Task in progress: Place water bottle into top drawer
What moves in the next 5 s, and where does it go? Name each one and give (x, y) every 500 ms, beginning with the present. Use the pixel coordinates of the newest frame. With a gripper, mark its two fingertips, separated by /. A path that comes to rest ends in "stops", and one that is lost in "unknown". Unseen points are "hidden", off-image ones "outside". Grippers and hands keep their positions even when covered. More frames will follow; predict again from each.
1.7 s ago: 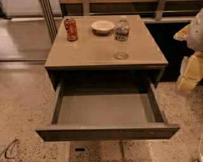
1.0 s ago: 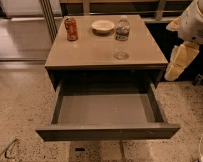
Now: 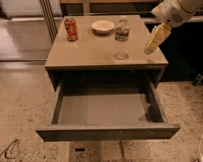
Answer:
robot gripper: (147, 52)/(152, 12) (143, 50)/(152, 12) (140, 48)/(152, 13) (134, 44)/(148, 12) (127, 43)/(139, 13) (121, 43)/(131, 15) (117, 43)/(126, 17) (114, 41)/(120, 23) (114, 39)/(117, 27) (113, 39)/(116, 27) (112, 39)/(115, 28)

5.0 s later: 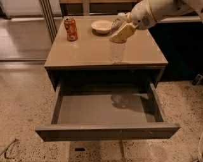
clear plastic water bottle: (118, 39) (117, 43) (118, 52) (119, 67) (118, 93) (118, 95) (117, 97) (116, 99) stops
robot gripper: (112, 39)/(115, 28) (110, 43)/(113, 31) (111, 53)/(114, 40) (112, 69)/(115, 56) (112, 94)/(114, 82) (113, 96)/(113, 83) (112, 98)/(112, 85) (112, 100)/(111, 88) stops

